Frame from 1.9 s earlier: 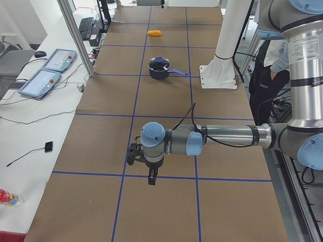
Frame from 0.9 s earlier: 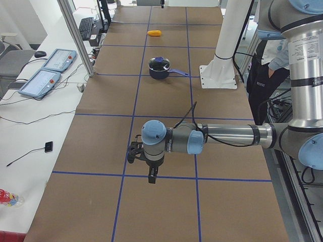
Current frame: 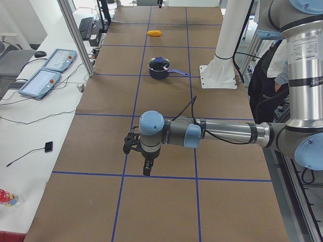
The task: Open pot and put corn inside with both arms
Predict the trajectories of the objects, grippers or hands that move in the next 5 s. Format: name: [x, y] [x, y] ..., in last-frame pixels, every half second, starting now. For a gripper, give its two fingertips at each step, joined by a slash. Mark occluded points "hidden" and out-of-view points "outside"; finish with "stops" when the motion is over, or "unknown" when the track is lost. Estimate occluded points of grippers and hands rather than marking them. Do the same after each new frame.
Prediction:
robot's left gripper: [148, 173]/[153, 155] [137, 164]/[144, 148] [122, 140]/[132, 125] [123, 113]/[132, 100] [128, 89]/[134, 78] [142, 69]/[146, 60] [151, 59]/[151, 50] [154, 61]/[153, 54] [159, 62]/[157, 55] stops
robot's right gripper: [160, 9]/[159, 5] [155, 7]/[153, 3] [148, 10]/[145, 6] [144, 20]/[141, 15] [142, 28]/[141, 24] [142, 30]/[141, 25] stops

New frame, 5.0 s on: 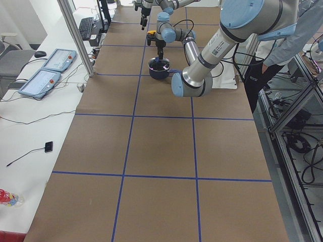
glass lid with blue knob: [159, 64] [159, 64] [159, 63] [159, 63] [159, 63] [160, 60] [160, 70] [159, 91] [159, 111] [158, 119] [157, 126]
robot's left gripper: [160, 62]/[159, 55] [160, 63]/[159, 56] [161, 64]/[160, 57] [161, 63]/[161, 59] [161, 62]/[161, 57] [163, 60]/[163, 55] [161, 72]/[164, 67] [160, 96]/[164, 91] [158, 115]/[163, 110] [156, 127]/[162, 122] [155, 130]/[162, 123]

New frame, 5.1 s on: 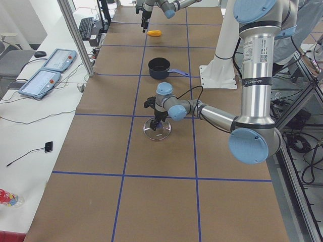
yellow corn cob: [154, 33] [154, 33] [154, 33] [154, 33] [154, 33] [154, 33] [152, 34] [149, 34] [145, 35] [149, 45] [153, 56]
robot's left gripper: [154, 130]/[163, 122] [147, 129]/[155, 119] [132, 139]/[142, 127] [131, 166]/[140, 151] [137, 176]/[145, 160] [138, 177]/[146, 160] [138, 177]/[146, 160] [138, 177]/[146, 160] [139, 177]/[147, 161] [141, 177]/[149, 161] [142, 176]/[149, 159]
robot's right gripper: [144, 33]/[142, 28] [144, 32]/[142, 26] [145, 23]/[144, 19] [150, 21]/[149, 16] [151, 28]/[151, 23] [153, 35]/[153, 29] [155, 36]/[154, 33] [151, 35]/[150, 33] [145, 37]/[145, 35] [150, 49]/[150, 48] [157, 64]/[158, 61]

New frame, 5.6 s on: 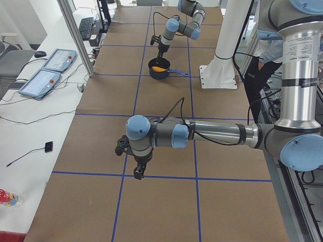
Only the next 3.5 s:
robot's left gripper: [142, 176]/[149, 159] [144, 180]/[151, 163] [146, 180]/[149, 162] [146, 175]/[148, 157] [148, 176]/[150, 157] [149, 177]/[151, 158] [151, 179]/[153, 160] [152, 179]/[153, 161]
robot's right gripper: [156, 66]/[157, 61] [150, 57]/[151, 50] [141, 34]/[140, 28] [146, 14]/[144, 9] [159, 6]/[158, 2] [163, 5]/[162, 0] stops

